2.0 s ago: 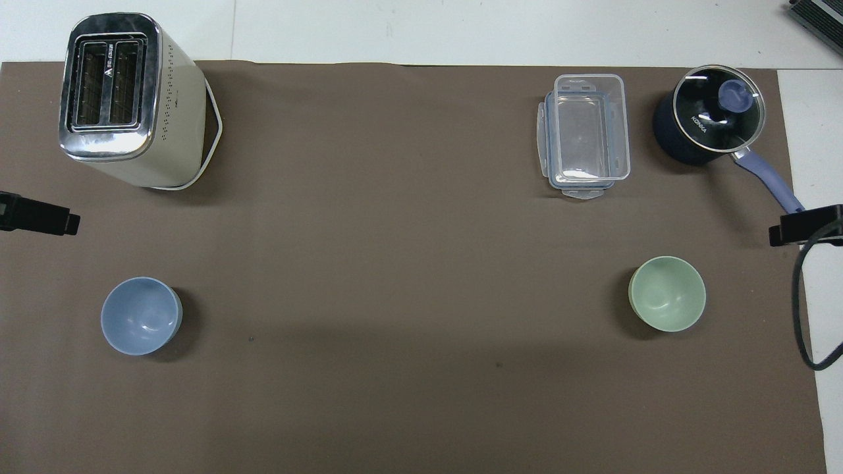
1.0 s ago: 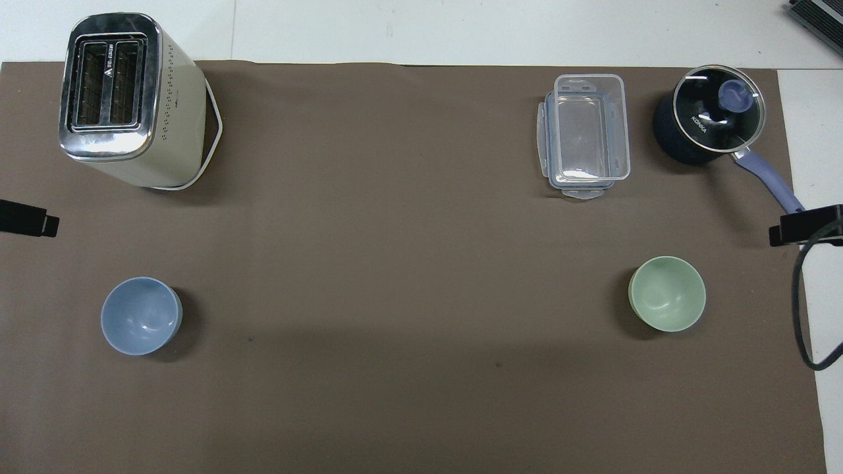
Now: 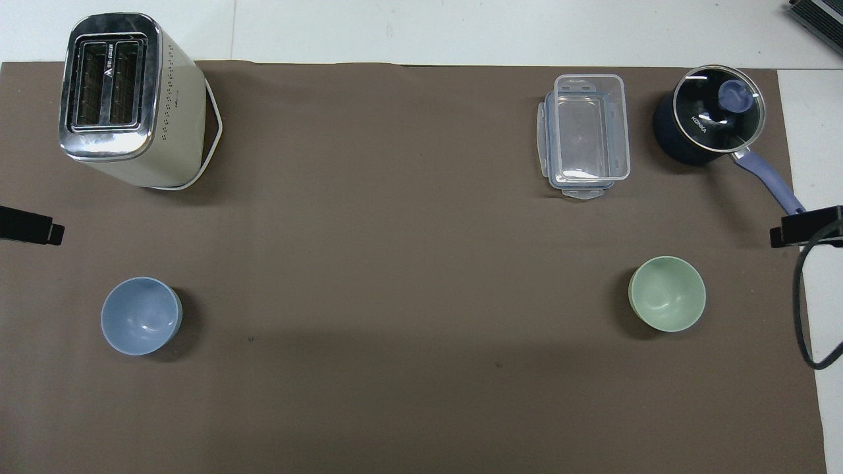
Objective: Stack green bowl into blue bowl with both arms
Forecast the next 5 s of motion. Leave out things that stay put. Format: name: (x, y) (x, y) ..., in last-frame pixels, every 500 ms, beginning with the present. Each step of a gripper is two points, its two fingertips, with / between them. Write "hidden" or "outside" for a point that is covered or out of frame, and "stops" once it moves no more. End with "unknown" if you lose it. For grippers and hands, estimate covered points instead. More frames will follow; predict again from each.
blue bowl: (141, 316) (141, 316) (141, 316) (141, 316) (141, 316) (141, 316) (141, 316) (141, 316) (137, 315) (142, 303) (267, 287)
robot's left gripper: (54, 234)/outside (49, 238)/outside (51, 246)/outside (38, 263)/outside (36, 286)/outside (77, 302)/(44, 296) (105, 308)/(78, 304) (115, 311)/(93, 308) (114, 311)/(112, 310) (116, 299)/(115, 298) (233, 286)/(231, 286)

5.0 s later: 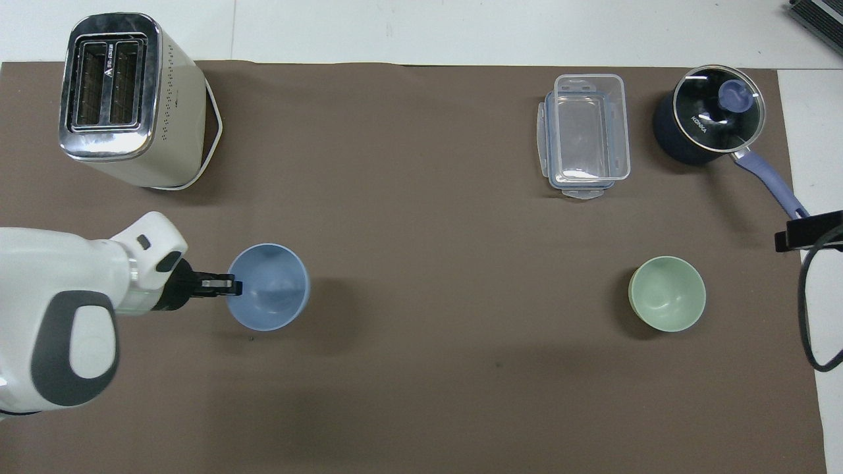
blue bowl: (269, 287) (381, 296) (423, 303) stops
green bowl: (666, 294) (666, 294) (666, 294) (666, 294) (666, 294) (666, 294) (666, 294) (669, 291) (663, 275) (609, 250) (507, 248)
robot's left gripper: (236, 285)/(234, 286) (362, 303)/(360, 304) (399, 306)/(394, 307) (409, 291)/(366, 298) (304, 263)/(249, 263) (178, 242)/(112, 232) (82, 233)/(4, 220) (79, 221)/(1, 210) (68, 224)/outside stops
robot's right gripper: outside/(783, 241) outside/(783, 242) outside/(786, 246) (814, 251)/(748, 249) (760, 259)/(706, 263) (736, 275)/(688, 282) (720, 285)/(676, 291) (697, 287)/(691, 288) (710, 269)/(708, 269) (649, 239)/(646, 239) (543, 244)/(541, 244)

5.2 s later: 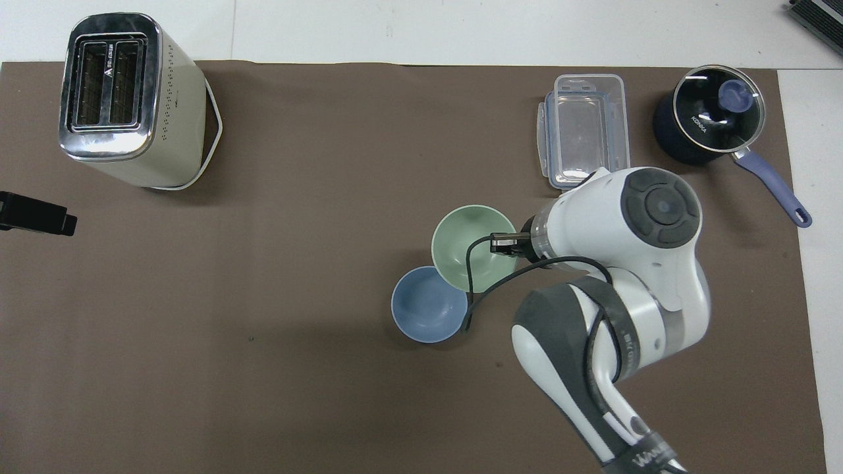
green bowl: (476, 248) (425, 277) (430, 296) (426, 300) stops
robot's right gripper: (516, 250)/(513, 250) (465, 279)/(462, 279) (472, 298)/(470, 298) (466, 301)/(463, 301) (466, 300)/(464, 300) (466, 301)/(464, 301) (466, 299)/(464, 300) (474, 299)/(455, 299) (492, 286)/(447, 285) (570, 240)/(515, 235) (693, 245)/(628, 236)

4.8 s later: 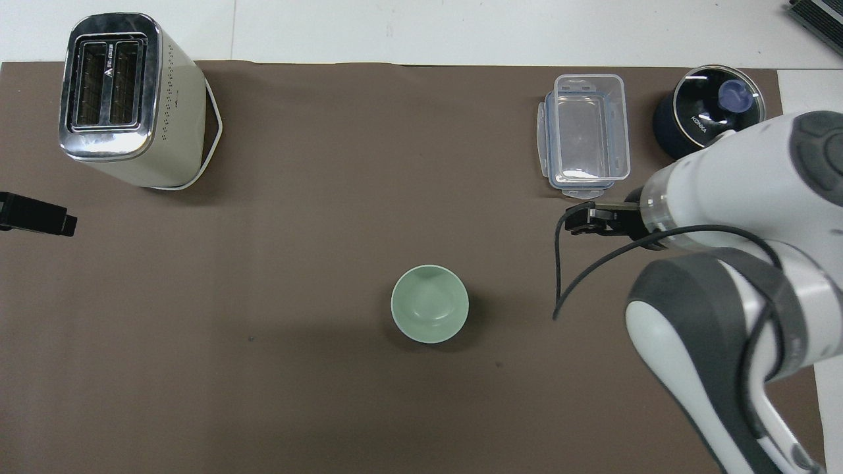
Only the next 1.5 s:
robot's right gripper: (638, 234)/(576, 227) (775, 261)/(706, 250) outside/(787, 235) outside/(775, 229)

